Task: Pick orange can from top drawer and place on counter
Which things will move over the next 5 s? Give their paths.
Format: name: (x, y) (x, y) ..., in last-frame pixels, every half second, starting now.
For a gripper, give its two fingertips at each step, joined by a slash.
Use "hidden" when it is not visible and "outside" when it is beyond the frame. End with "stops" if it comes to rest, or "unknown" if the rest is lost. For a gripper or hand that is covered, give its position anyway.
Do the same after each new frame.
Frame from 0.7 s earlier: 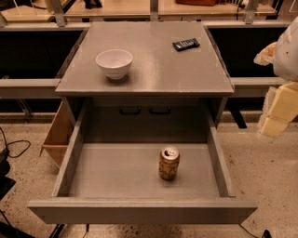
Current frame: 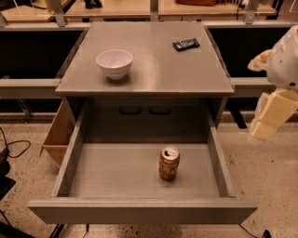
orange can: (169, 163) (169, 163) (169, 163) (169, 163) (169, 163) (169, 163) (169, 163) (169, 163) (166, 162) (161, 158) (156, 134)
robot gripper: (249, 66)/(252, 141) (231, 83)/(229, 151) (214, 99)/(205, 161) (210, 103)/(202, 163) (197, 114)/(191, 168) (190, 122)/(186, 175) (183, 129)/(182, 181) (171, 140)/(170, 175) (162, 144)/(162, 172) (155, 143)/(156, 167) (148, 119)/(150, 143)

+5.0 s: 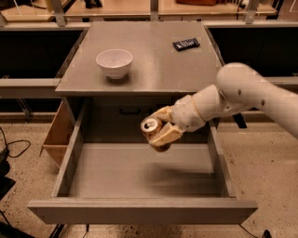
orange can: (156, 134) (142, 90) (132, 57) (126, 28) (118, 16) (116, 16) (118, 20) (122, 26) (125, 32) (127, 36) (127, 37)
robot gripper: (148, 119)/(150, 143) (134, 74)/(133, 97) (124, 40)/(121, 61) (117, 13)/(113, 30) (109, 4)/(105, 17) (108, 5)/(104, 16) (111, 10)/(107, 19) (115, 16)/(111, 24) (118, 22)/(115, 30) (120, 26)/(117, 34) (120, 27)/(117, 34)

